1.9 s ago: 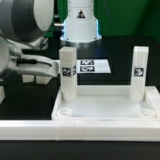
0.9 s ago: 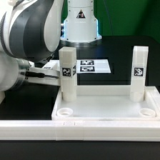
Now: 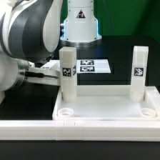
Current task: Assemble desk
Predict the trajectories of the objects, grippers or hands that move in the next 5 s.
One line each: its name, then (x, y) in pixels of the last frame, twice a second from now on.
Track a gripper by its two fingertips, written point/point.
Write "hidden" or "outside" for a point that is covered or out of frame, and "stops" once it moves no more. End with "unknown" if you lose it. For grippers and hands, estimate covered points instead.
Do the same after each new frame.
white desk leg: (45, 73) (44, 73) (44, 73) (44, 73) (44, 73) (43, 72) (38, 57) (32, 50) (26, 49) (24, 54) (26, 58)
white desk top with two legs: (106, 104) (106, 104) (106, 104) (106, 104) (106, 104) (106, 104) (106, 104) (106, 103) (104, 101) (100, 99) (94, 99)
gripper: (33, 77)/(42, 77) (33, 77)/(42, 77) (27, 76)/(47, 78) (27, 76)/(47, 79) (32, 77)/(41, 79) (32, 77)/(41, 79) (27, 59)/(37, 59) (26, 59)/(37, 58) (16, 53)/(28, 54) (12, 56)/(24, 58) (15, 61)/(26, 63)

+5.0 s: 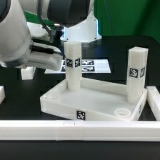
white desk leg: (26, 58) (28, 51) (29, 61) (47, 65) (69, 69) (92, 71) (106, 72) (117, 77) (122, 79) (123, 80) (127, 83)
gripper: (15, 61)/(26, 63) (17, 52)/(29, 54) (17, 53)/(30, 55) (33, 49)/(48, 50) (59, 44)/(75, 45) (75, 48)/(92, 48) (98, 47)/(115, 47) (109, 52)/(126, 52) (114, 54)/(131, 54) (116, 55)/(133, 56) (120, 58)/(137, 58)

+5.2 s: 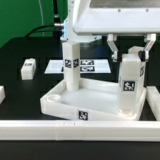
gripper: (122, 60)/(139, 60) (123, 64)/(139, 64) (115, 64)/(148, 64) (108, 59)/(145, 59) (104, 55)/(140, 55) (109, 54)/(146, 55) (111, 64)/(147, 65) (117, 69)/(141, 70) (121, 69)/(137, 70) (123, 69)/(139, 72) (123, 70)/(135, 74)

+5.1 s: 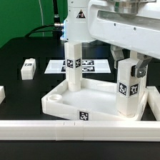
white desk leg: (128, 88) (129, 88) (129, 88) (129, 88) (129, 88) (127, 88) (124, 88) (126, 88) (128, 89) (131, 89) (131, 89)
gripper: (123, 69)/(135, 74) (116, 67)/(144, 77) (116, 70)/(153, 75) (115, 73)/(150, 72) (118, 74)/(143, 72) (123, 73)/(138, 72) (116, 73)/(133, 74) (117, 73)/(132, 76) (120, 73)/(130, 77) (125, 72)/(129, 78) (129, 72)/(130, 78)

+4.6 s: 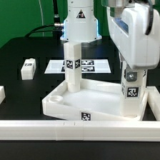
white desk leg: (131, 90) (132, 89) (132, 89) (132, 89) (132, 89) (132, 89) (132, 89) (132, 89) (133, 90) (134, 90) (135, 90)
gripper: (126, 72)/(130, 78) (129, 72)/(130, 78) (127, 69)/(148, 81) (121, 71)/(153, 79) (118, 75)/(155, 78) (123, 75)/(146, 76) (126, 76)/(142, 76) (124, 75)/(139, 78) (125, 74)/(138, 79) (129, 74)/(135, 79) (135, 73)/(135, 79)

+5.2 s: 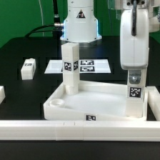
white desk leg: (136, 90) (136, 90) (136, 90) (136, 90) (135, 90) (135, 90) (136, 90) (139, 90) (141, 90) (142, 90) (142, 90)
white desk top with two legs: (97, 102) (97, 102) (97, 102) (97, 102) (97, 102) (96, 101) (97, 102) (98, 102) (99, 103) stops
gripper: (135, 73)/(135, 80) (136, 71)/(148, 83) (130, 72)/(159, 81) (123, 74)/(158, 79) (119, 76)/(155, 78) (128, 76)/(145, 77) (130, 75)/(146, 78) (135, 76)/(147, 79) (140, 75)/(146, 80) (140, 73)/(148, 83) (131, 73)/(155, 83)

